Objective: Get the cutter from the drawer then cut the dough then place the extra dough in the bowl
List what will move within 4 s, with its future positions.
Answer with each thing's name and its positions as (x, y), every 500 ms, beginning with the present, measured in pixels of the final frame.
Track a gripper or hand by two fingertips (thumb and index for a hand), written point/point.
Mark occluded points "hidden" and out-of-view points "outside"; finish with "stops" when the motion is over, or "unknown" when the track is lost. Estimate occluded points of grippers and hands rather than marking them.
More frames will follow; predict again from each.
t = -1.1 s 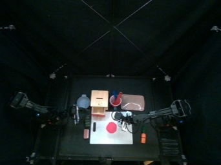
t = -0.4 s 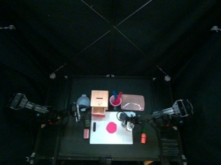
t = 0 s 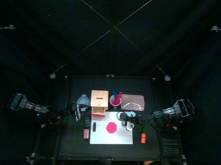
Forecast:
left gripper: (91, 106)/(91, 107) (92, 99)/(93, 103) (91, 90)/(93, 94) (96, 87)/(98, 91) (98, 87)/(99, 91) (98, 88)/(99, 91) stops
right gripper: (121, 125)/(122, 123) (114, 124)/(115, 119) (106, 124)/(106, 118) (102, 124)/(102, 118) (100, 124)/(100, 120) (97, 123)/(97, 121) (96, 121)/(96, 120) (96, 118)/(96, 117) (97, 117)/(97, 116)
hand on the left: outside outside outside (70, 164)/(76, 155) (71, 164)/(77, 154) (72, 164)/(78, 154) (74, 164)/(81, 155) stops

